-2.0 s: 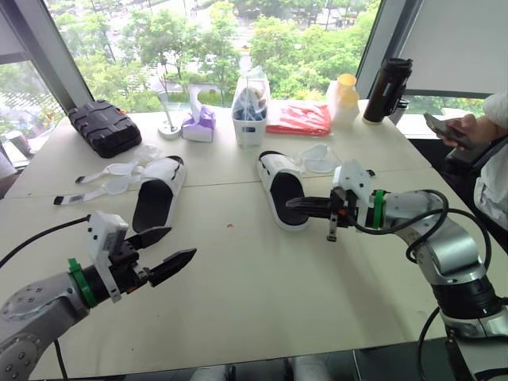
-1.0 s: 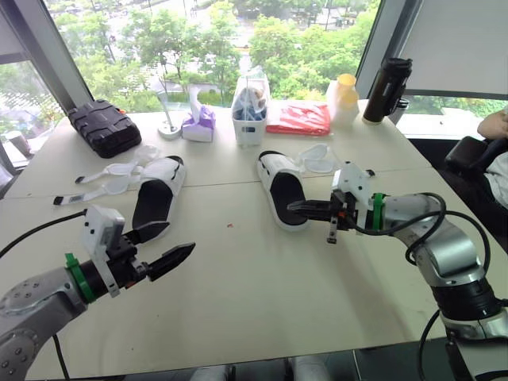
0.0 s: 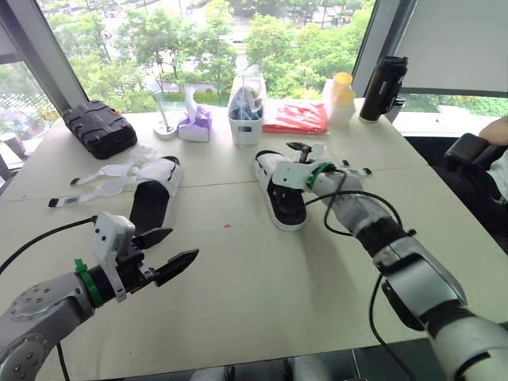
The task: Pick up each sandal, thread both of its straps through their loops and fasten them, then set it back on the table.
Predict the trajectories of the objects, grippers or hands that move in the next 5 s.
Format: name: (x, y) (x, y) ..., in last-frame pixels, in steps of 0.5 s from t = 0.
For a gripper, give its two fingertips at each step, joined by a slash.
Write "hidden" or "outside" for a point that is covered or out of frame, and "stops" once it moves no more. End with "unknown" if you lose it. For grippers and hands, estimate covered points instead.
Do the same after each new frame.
white sandal with black insole and straps: (280, 188) (275, 188) (273, 202) (274, 224) (271, 265) (266, 272) (268, 272) stops
left gripper: (173, 229)/(199, 250) (172, 230)/(199, 251) (174, 228)/(200, 248) (176, 222)/(201, 244) (178, 226)/(203, 249) (188, 236)/(210, 260) (206, 250)/(221, 268) (225, 264)/(231, 275) (240, 275)/(240, 281) stops
right gripper: (266, 178)/(287, 144) (271, 162)/(277, 155) (260, 178)/(264, 179) (251, 203)/(253, 209) (244, 246)/(249, 253) (237, 240)/(247, 255) (253, 240)/(258, 234) (269, 239)/(270, 212) (279, 237)/(279, 198) (267, 225)/(275, 215) (244, 207)/(249, 205)

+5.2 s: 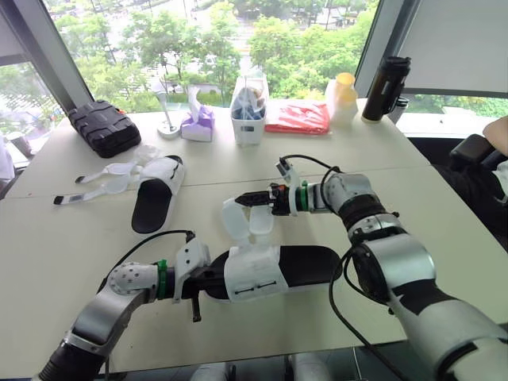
white sandal with black insole and straps: (272, 271) (272, 271) (273, 270) (274, 270) (275, 271) (277, 272) (279, 273) (281, 272) (282, 271) stops
left gripper: (238, 276)/(238, 282) (238, 276)/(238, 282) (241, 276)/(241, 281) (242, 275)/(242, 281) (242, 276)/(242, 282) (243, 277)/(243, 283) (245, 283)/(245, 288) (247, 286)/(247, 292) (250, 286)/(250, 291) stops
right gripper: (235, 200)/(239, 202) (240, 187)/(243, 189) (242, 194)/(244, 196) (252, 253)/(252, 251) (286, 331)/(265, 299) (321, 354)/(286, 306) (331, 345)/(308, 299) (320, 331)/(308, 295) (303, 312)/(298, 293) (287, 294)/(287, 291) (275, 265)/(277, 264)

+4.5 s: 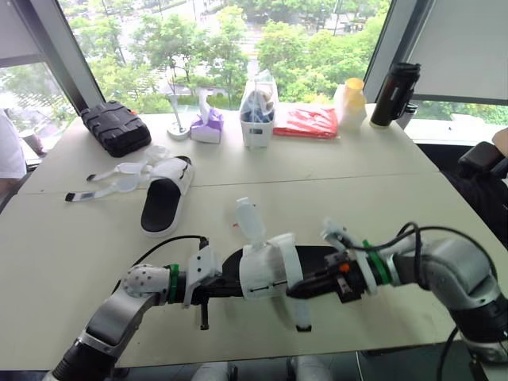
right gripper: (287, 294)/(287, 291) (275, 265)/(277, 264) (267, 244)/(269, 244) (268, 246)/(270, 245) (267, 247)/(270, 246) (267, 252)/(269, 250) (274, 263)/(275, 259) (296, 290)/(295, 274) (318, 317)/(314, 288) (306, 329)/(306, 296) (281, 328)/(285, 303)

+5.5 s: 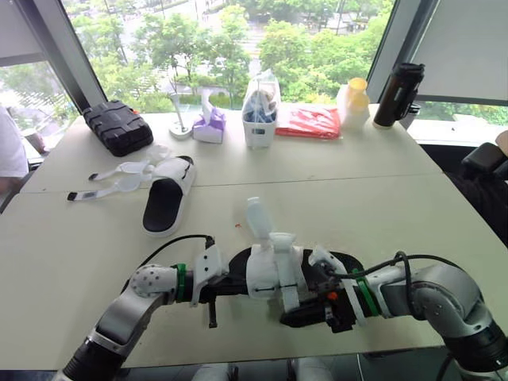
right gripper: (279, 321)/(281, 318) (310, 371)/(310, 367) (308, 338)/(307, 333) (285, 289)/(287, 281) (262, 256)/(269, 246) (268, 238)/(271, 237) (272, 222)/(276, 221) (262, 224)/(268, 214) (253, 230)/(261, 213) (250, 229)/(258, 212) (245, 235)/(249, 228)

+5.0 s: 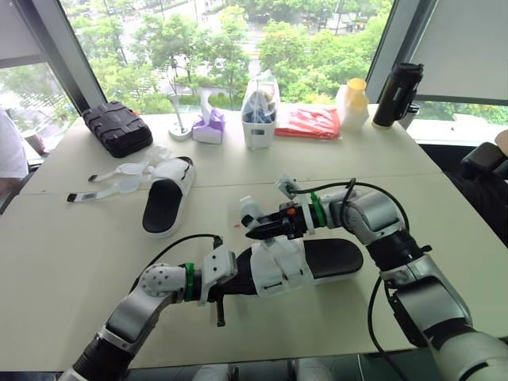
white sandal with black insole and straps: (296, 266) (296, 264) (289, 257) (288, 257) (287, 257) (287, 257) (291, 259) (294, 260) (299, 264) (305, 269) (305, 269)
right gripper: (245, 235)/(249, 228) (252, 213)/(255, 211) (259, 204)/(262, 203) (256, 212)/(258, 210) (256, 219)/(259, 215) (260, 221)/(266, 210) (275, 237)/(278, 223) (291, 253)/(291, 235) (303, 268)/(301, 247) (315, 275)/(311, 256) (303, 250)/(302, 236)

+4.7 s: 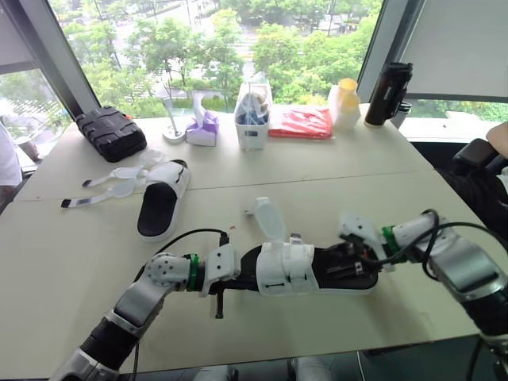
right gripper: (325, 271)/(320, 254) (288, 236)/(290, 223) (253, 223)/(257, 214) (235, 217)/(241, 206) (234, 202)/(239, 196) (244, 220)/(247, 217) (264, 265)/(261, 252) (288, 317)/(273, 279) (297, 336)/(290, 301) (293, 335)/(297, 309) (283, 323)/(289, 308)

